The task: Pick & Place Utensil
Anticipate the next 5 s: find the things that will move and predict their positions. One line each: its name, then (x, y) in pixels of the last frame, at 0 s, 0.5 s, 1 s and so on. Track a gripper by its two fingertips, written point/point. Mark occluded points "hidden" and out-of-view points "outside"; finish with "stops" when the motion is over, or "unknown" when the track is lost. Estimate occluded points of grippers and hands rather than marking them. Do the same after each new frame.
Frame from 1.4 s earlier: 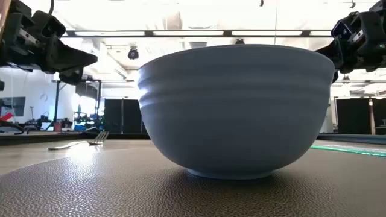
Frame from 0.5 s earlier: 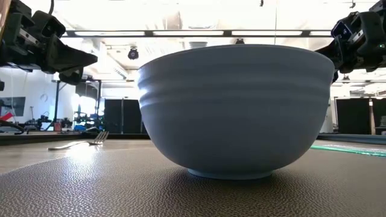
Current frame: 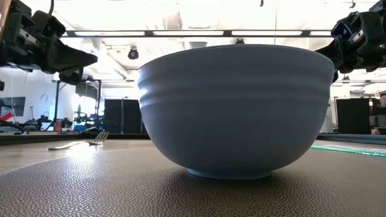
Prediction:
robot's right gripper: (297, 62)/(297, 62) (297, 62)/(297, 62) (297, 62)/(297, 62) (297, 62)/(297, 62) (296, 61)/(296, 61) (297, 33)/(297, 33) (303, 7)/(299, 18) outside outside outside outside

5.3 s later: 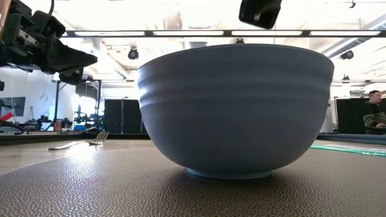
blue bowl: (235, 109) (235, 109) (235, 109) (235, 108) (258, 105) (253, 51) (219, 52) (230, 82) (231, 89) (228, 102) (230, 116)
robot's right gripper: (251, 2)/(248, 17) (251, 43)/(248, 55) (251, 76)/(248, 84) (247, 94)/(245, 102) (250, 113)/(250, 114) (235, 79)/(235, 79) (228, 64)/(228, 64) (248, 94)/(248, 94) (236, 102)/(236, 102) (235, 104)/(235, 104) (242, 116)/(242, 116)

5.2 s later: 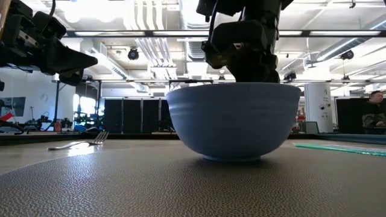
robot's left gripper: (95, 69)/(94, 69) (95, 69)/(95, 69) (95, 66)/(95, 66) (100, 69)/(97, 65) (100, 43)/(91, 29) (96, 31)/(83, 14) (90, 18)/outside outside outside outside (22, 8)/outside
robot's right gripper: (243, 116)/(243, 116) (243, 115)/(245, 117) (240, 104)/(245, 108) (236, 66)/(240, 73) (238, 22)/(241, 30) (249, 31)/(252, 37) (252, 41)/(254, 45) (252, 42)/(254, 45) (252, 44)/(254, 46) (253, 45)/(255, 48) (256, 57)/(257, 58)

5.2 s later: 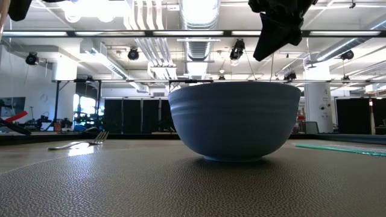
amber faceted cup: (2, 19) (2, 17) hidden (77, 30) (129, 30) (132, 41) (128, 58) (124, 74) (119, 86) (121, 98) (119, 103)
robot's left gripper: (21, 14)/outside outside outside outside (127, 12)/(127, 12) (129, 23)/(129, 23) (131, 39)/(131, 39) (123, 56)/(123, 56) (127, 63)/(127, 63) (124, 74)/(124, 74) (124, 75)/(124, 75)

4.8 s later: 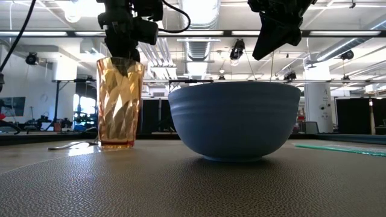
robot's left gripper: (124, 75)/(124, 75) (125, 75)/(124, 75) (126, 77)/(124, 73) (127, 65)/(124, 58) (129, 38)/(126, 29) (125, 14)/(120, 2) (117, 18)/(108, 4) (105, 10)/outside (93, 23)/(75, 4) stops
robot's right gripper: (255, 57)/(256, 59) (255, 57)/(256, 59) (255, 57)/(256, 59) (257, 55)/(258, 56) (274, 31)/(275, 35) (299, 24)/(300, 29) (322, 61)/(325, 64) (340, 92)/(343, 94) (344, 106)/(351, 109) (322, 108)/(333, 112) (316, 126)/(327, 128)

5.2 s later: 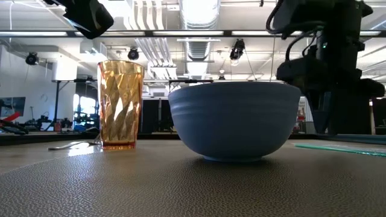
green wrapped straw: (344, 149) (344, 149) (343, 144) (343, 138) (332, 109) (297, 53) (261, 13) (232, 17) (214, 19) (189, 22) (174, 23)
robot's left gripper: (92, 25)/(74, 6) (92, 25)/(74, 6) (92, 26)/(74, 6) (91, 27)/(73, 7) (95, 23)/(77, 3) (109, 7)/outside outside outside outside outside outside
robot's right gripper: (321, 134)/(332, 136) (332, 153)/(342, 152) (335, 152)/(337, 152) (336, 145)/(336, 145) (311, 111)/(311, 111) (265, 45)/(265, 45) outside outside outside outside outside

